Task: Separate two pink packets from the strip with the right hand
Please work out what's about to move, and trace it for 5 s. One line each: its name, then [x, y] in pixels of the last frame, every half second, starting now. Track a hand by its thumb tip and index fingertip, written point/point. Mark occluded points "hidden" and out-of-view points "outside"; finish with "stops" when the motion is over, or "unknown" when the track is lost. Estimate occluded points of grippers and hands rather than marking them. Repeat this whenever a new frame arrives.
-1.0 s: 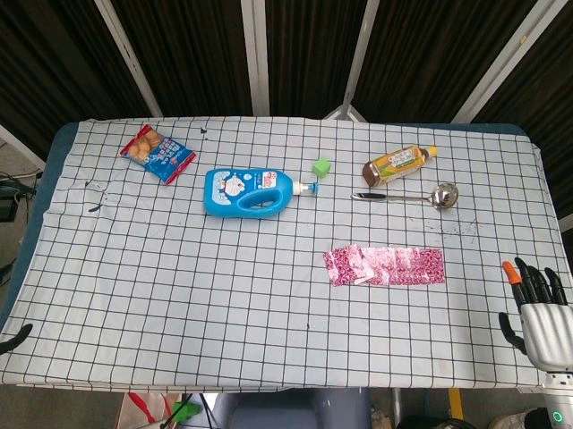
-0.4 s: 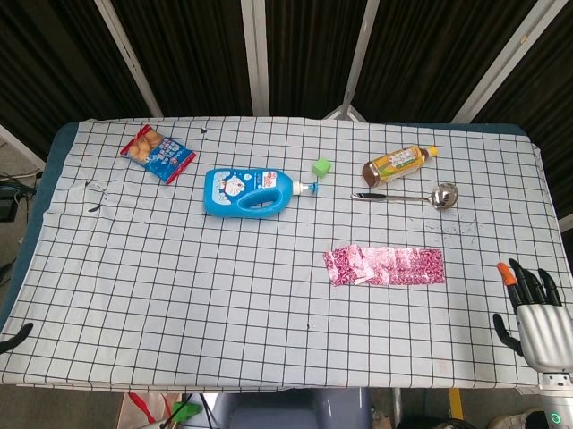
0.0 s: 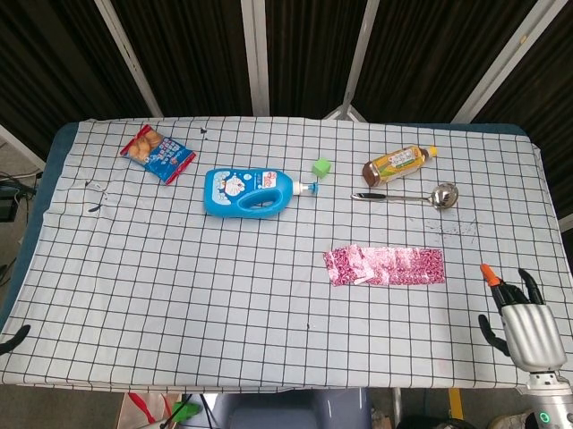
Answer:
pink patterned packet: [339, 267] [339, 267] [339, 267] [339, 267] [339, 267] [339, 267] [338, 267] [327, 273] [314, 278] stops
right robot hand: [482, 315]/[483, 265] [431, 309]/[422, 261] [390, 302]/[372, 265] [362, 300]/[342, 267] [354, 297]/[335, 264] [352, 295]/[337, 269] [350, 294]/[335, 271] [338, 297]/[324, 277] [328, 298]/[314, 278] [341, 289]/[327, 265] [361, 292]/[349, 270]

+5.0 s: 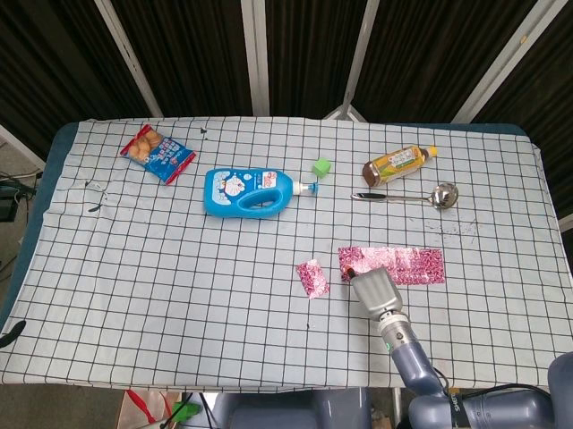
pink patterned packet: [353, 265] [353, 265] [354, 267] [354, 267] [354, 268] [349, 285] [352, 298] [364, 304] [369, 307] stops
right robot hand: [361, 292]/[349, 270] [364, 294]/[351, 273] [366, 298]/[353, 276] [363, 297]/[349, 275] [361, 293]/[348, 273] [360, 305]/[346, 285] [365, 317]/[349, 298] [376, 324]/[360, 303] [376, 308]/[358, 277] [422, 296]/[414, 252] [484, 320]/[482, 272]

